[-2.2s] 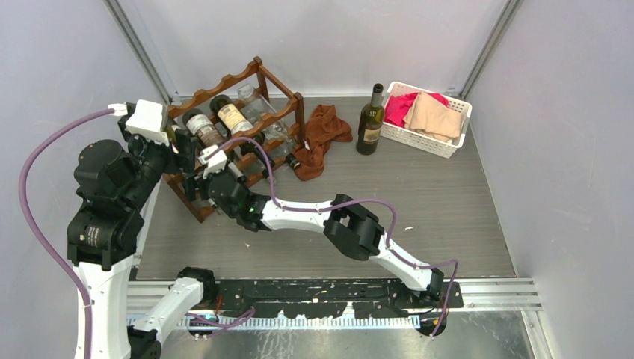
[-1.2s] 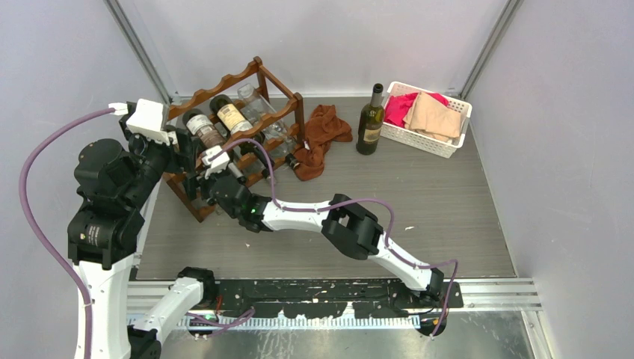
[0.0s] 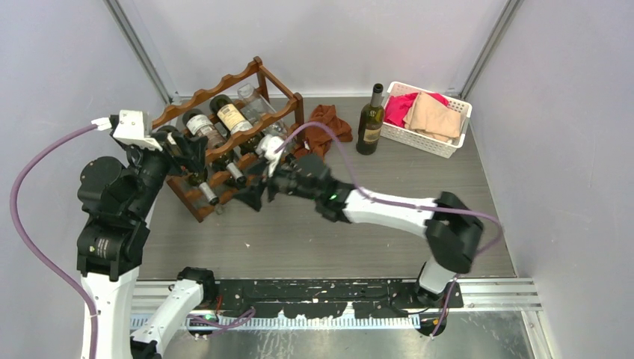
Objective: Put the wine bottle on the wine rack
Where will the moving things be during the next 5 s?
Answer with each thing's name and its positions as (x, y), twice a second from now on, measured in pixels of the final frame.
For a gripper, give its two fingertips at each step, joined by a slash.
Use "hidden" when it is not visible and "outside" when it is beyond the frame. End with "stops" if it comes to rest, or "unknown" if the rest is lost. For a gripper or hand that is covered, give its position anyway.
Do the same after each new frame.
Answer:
dark green wine bottle: (371, 124) (371, 124) (371, 124) (371, 124) (371, 124) (371, 137) (356, 155) (354, 151) (350, 159) (346, 168) (342, 177)
robot's left gripper: (170, 131)/(207, 134) (222, 119)/(244, 116) (252, 118)/(271, 113) (258, 119)/(277, 116) (263, 120)/(282, 120) (307, 137)/(324, 161) (337, 156)/(348, 179) (338, 160)/(346, 179) (333, 178)/(339, 195) (335, 181)/(339, 195) (323, 182)/(329, 198)
robot's right gripper: (233, 193)/(246, 169) (323, 125)/(342, 99) (363, 109)/(388, 92) (364, 103)/(387, 90) (368, 97)/(376, 94) (375, 104)/(383, 102) (371, 117)/(377, 118) (369, 112)/(375, 114) (386, 113)/(404, 114) (385, 142)/(394, 112) (369, 179)/(364, 144)

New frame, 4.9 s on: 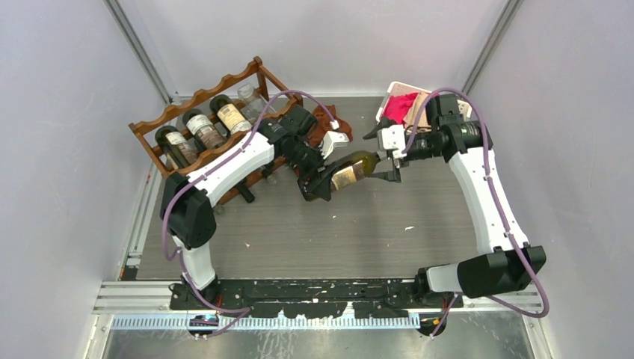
dark green wine bottle: (343, 176) (341, 184) (341, 187) (342, 188) (344, 191) (350, 163) (341, 116) (312, 93) (287, 84) (263, 74) (260, 76)
robot's left gripper: (325, 183)/(330, 198) (323, 184)/(326, 203) (325, 186)/(327, 205) (324, 185)/(326, 205) (324, 173)/(326, 203) (312, 154)/(322, 183) (266, 90)/(294, 113) (242, 91)/(275, 110) (226, 94)/(263, 107) (217, 94)/(254, 102) (213, 96)/(250, 101)
robot's right gripper: (368, 175)/(364, 139) (363, 193)/(354, 160) (363, 195)/(354, 164) (361, 192)/(354, 164) (367, 198)/(364, 170) (371, 191)/(377, 166) (344, 133)/(362, 118) (291, 94)/(310, 84) (267, 93)/(287, 85) (259, 92)/(280, 83) (257, 96)/(276, 87)

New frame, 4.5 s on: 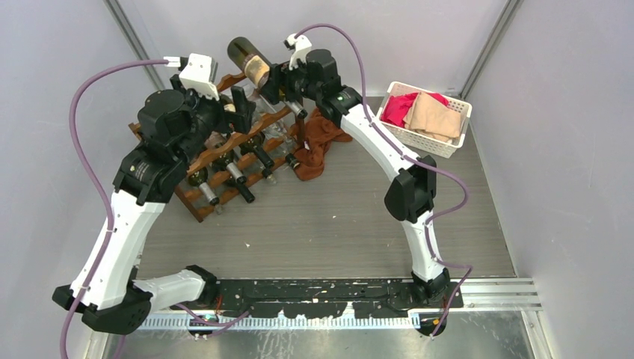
dark green wine bottle: (262, 73) (260, 76) (258, 78) (258, 79) (258, 81) stops
robot's left gripper: (217, 94)/(254, 102) (212, 95)/(250, 101) (210, 95)/(247, 100) (210, 95)/(247, 99) (210, 96)/(247, 98) (208, 99)/(244, 99) (217, 101)/(251, 99) (230, 101)/(263, 98) (224, 74)/(259, 72) (218, 87)/(252, 86) (214, 89)/(249, 87)
robot's right gripper: (259, 92)/(279, 83) (257, 96)/(277, 87) (256, 97)/(276, 87) (255, 99)/(275, 87) (255, 99)/(275, 87) (250, 97)/(274, 83) (286, 68)/(309, 52) (419, 77)/(447, 86) (446, 67)/(480, 79) (441, 68)/(474, 80) (443, 70)/(476, 83)

